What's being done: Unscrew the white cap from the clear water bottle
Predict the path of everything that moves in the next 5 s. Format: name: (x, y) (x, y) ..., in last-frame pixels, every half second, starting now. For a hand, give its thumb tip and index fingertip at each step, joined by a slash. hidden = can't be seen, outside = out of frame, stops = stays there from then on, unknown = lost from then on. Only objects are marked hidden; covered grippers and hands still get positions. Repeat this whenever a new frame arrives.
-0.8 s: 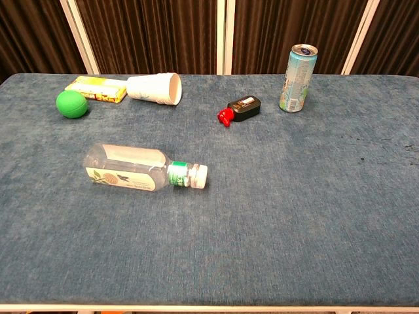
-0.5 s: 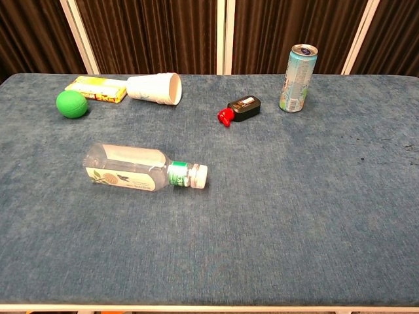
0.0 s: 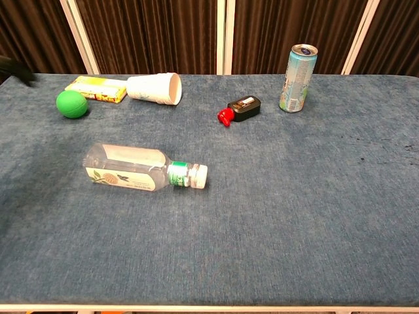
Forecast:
clear plastic bottle: (136, 169) (136, 169) (142, 159) (164, 129) (198, 92) (210, 81) (210, 81) (210, 84) (209, 85) (209, 83) (206, 73)
white bottle cap: (201, 177) (201, 177) (210, 157) (236, 103) (275, 32) (293, 13) (294, 15) (294, 20) (296, 23) (297, 19) (291, 7)
left robot hand: (0, 137)/(33, 84) (100, 182)/(136, 128) (124, 171)/(141, 133) (152, 147)/(158, 114) (179, 118)/(186, 78) (193, 109)/(199, 67) (194, 110)/(200, 67) (193, 113)/(199, 69) (193, 113)/(199, 70) (193, 110)/(198, 68) (190, 100)/(194, 60)
right robot hand: outside outside outside outside outside outside (333, 13)/(319, 0) (325, 15)/(311, 0) (323, 16)/(294, 3) (321, 11)/(282, 4) (317, 1)/(282, 0)

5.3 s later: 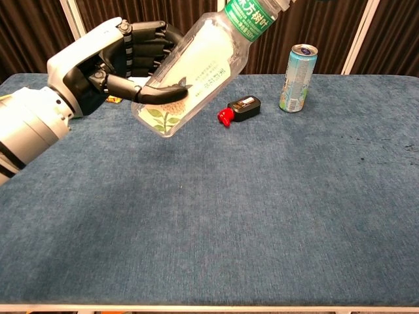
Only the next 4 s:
clear plastic bottle: (202, 64) (202, 64) (199, 64) (186, 75) (152, 137) (142, 154) stops
white bottle cap: (287, 0) (289, 0) (291, 0) hidden (357, 12) (354, 90) (307, 147) (290, 164) (289, 166)
left robot hand: (187, 92)/(191, 52) (188, 92)/(191, 52) (184, 92)/(187, 53) (172, 101)/(176, 64) (140, 151)/(148, 119) (122, 169)/(139, 123) (90, 135)/(105, 78) outside outside
right robot hand: (316, 0)/(278, 0) outside (306, 0)/(282, 0) outside (363, 24)/(348, 5) (361, 103)/(346, 77) (316, 154)/(300, 129) (304, 165)/(283, 137) outside

